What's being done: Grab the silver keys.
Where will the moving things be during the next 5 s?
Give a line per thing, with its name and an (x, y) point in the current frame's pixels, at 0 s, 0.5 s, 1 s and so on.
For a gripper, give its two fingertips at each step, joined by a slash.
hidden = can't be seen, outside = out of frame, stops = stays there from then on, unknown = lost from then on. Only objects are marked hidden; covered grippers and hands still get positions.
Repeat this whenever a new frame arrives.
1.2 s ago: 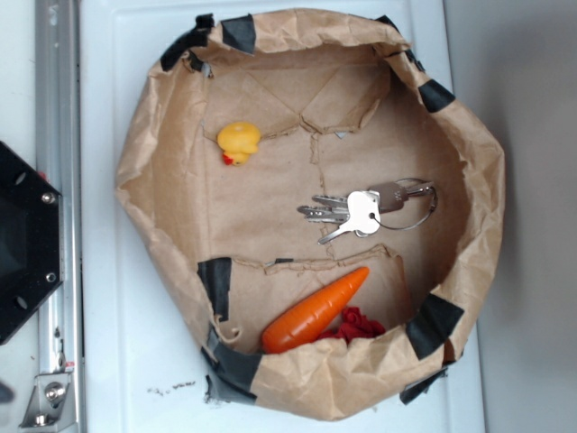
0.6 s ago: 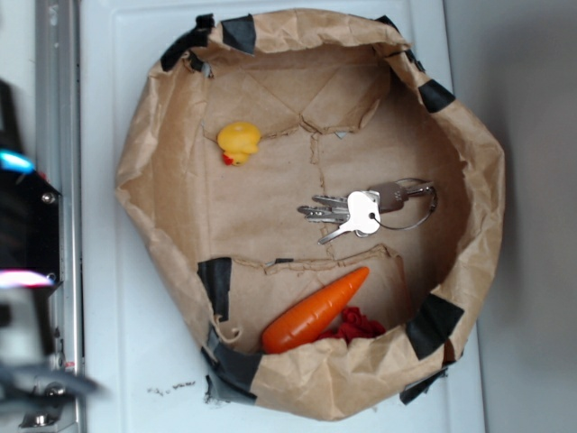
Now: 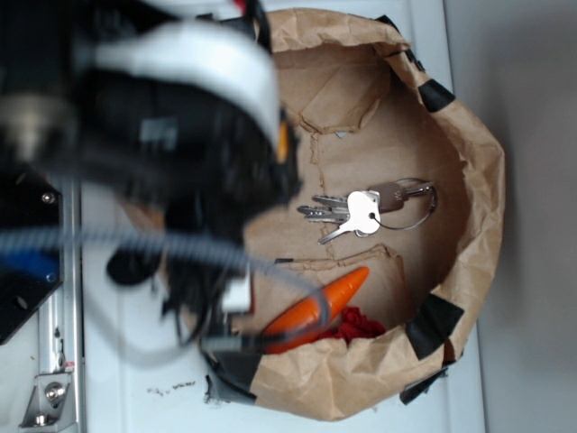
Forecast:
robot's right gripper: (228, 188)/(227, 303) (275, 134)/(282, 228) (292, 191)/(296, 281) (293, 192)/(296, 282) (293, 192)/(296, 283) (299, 193)/(301, 283) (333, 230)/(322, 315) (351, 227)/(343, 311) (372, 217)/(367, 300) (382, 198)/(381, 280) (397, 215)/(399, 294)

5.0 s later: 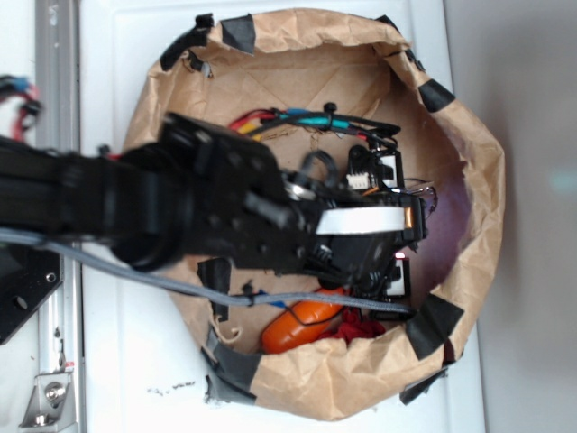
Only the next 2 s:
silver keys on a ring: (366, 208) (381, 200) (371, 200) (344, 173) (317, 146)
robot's right gripper: (397, 215)/(399, 294) (413, 219)/(416, 278) (408, 233)/(409, 267) (383, 242)/(383, 263) (325, 212)/(322, 237)

